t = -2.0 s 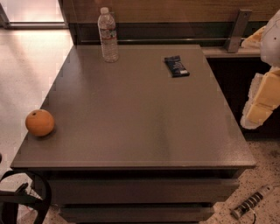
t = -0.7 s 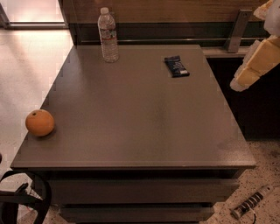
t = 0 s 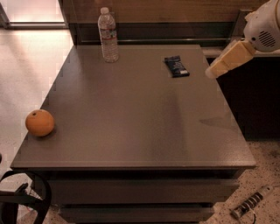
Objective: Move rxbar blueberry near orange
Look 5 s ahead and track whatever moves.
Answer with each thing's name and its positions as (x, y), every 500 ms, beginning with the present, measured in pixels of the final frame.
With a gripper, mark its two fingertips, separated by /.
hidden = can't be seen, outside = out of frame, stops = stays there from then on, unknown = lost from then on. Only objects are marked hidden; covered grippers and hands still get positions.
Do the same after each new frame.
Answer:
yellow-fingered robot gripper: (210, 74)/(247, 18) (195, 68)/(238, 22) (180, 62)/(228, 26) (178, 59)/(225, 25) (176, 56)/(222, 25) (173, 55)/(218, 27) (169, 59)/(212, 34) (167, 65)/(207, 44) (166, 69)/(204, 51) (165, 72)/(200, 56) (164, 74)/(197, 60)

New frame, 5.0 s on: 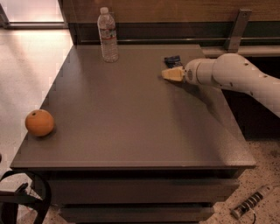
dark blue snack bar: (177, 67) (177, 66) (176, 66) (177, 65) (180, 58) (184, 48) (187, 43) (183, 53) (176, 62) (163, 70) (150, 79)
yellow-fingered robot gripper: (164, 74)/(197, 60) (167, 72)/(190, 63) (171, 70)/(182, 66) (172, 68)/(182, 64) (176, 61)/(186, 57) (181, 50)/(190, 46) (184, 46)/(195, 41) (181, 57)/(192, 49) (175, 68)/(186, 56) (164, 77)/(173, 63) (152, 86)/(159, 70)

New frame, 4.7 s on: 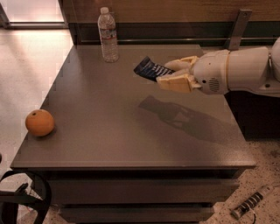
dark blue snack bar: (157, 74) (147, 81) (136, 85) (124, 90) (109, 97) (103, 103) (96, 107) (91, 110) (90, 111) (95, 117) (100, 123)
yellow-fingered robot gripper: (158, 81)/(166, 66) (149, 88)/(155, 72) (138, 92)/(143, 76) (126, 97)/(131, 80) (109, 104)/(116, 88) (102, 110)/(110, 93) (95, 114)/(102, 98) (89, 117)/(96, 100) (89, 117)/(96, 101) (87, 128)/(100, 94) (84, 139)/(104, 87)

